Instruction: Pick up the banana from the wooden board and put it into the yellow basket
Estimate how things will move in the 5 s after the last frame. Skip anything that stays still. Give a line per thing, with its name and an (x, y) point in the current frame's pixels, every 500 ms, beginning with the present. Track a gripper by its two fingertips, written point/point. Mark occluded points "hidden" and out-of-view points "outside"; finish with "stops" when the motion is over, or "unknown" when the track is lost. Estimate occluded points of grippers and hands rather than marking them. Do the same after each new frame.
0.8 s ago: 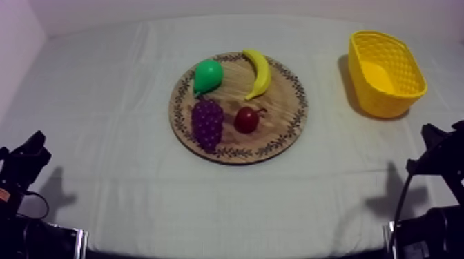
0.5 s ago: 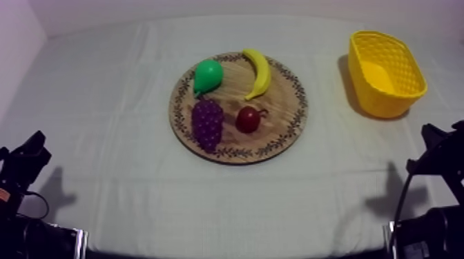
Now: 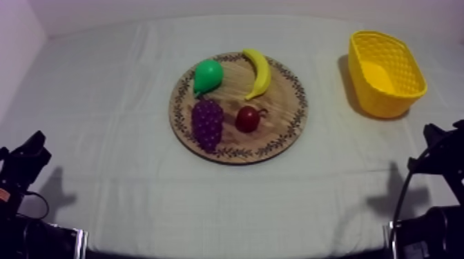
yellow banana: (260, 73) (260, 73) (260, 73) (260, 73) (260, 73) (260, 73) (260, 73) (260, 73) (260, 73) (261, 72) (270, 60)
robot's right gripper: (427, 129)/(427, 128) (425, 124)/(426, 124) (416, 47)/(418, 47) outside (287, 32)/(292, 32) (260, 56)/(291, 52) (260, 54)/(303, 53) (256, 61)/(296, 59) (256, 68)/(290, 67) (252, 77)/(278, 74) (258, 77)/(272, 75)

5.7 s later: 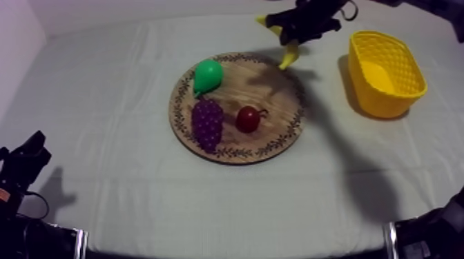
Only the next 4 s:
yellow banana: (285, 40) (345, 35) (372, 46) (386, 61) (379, 73) (379, 77) stops
robot's right gripper: (279, 44)/(293, 43) (342, 35)/(356, 37) (381, 49)/(394, 52) (380, 62)/(392, 66) (377, 66)/(393, 71) (392, 63)/(401, 66) (417, 67)/(417, 67) (424, 116)/(424, 116) (427, 136)/(427, 136)

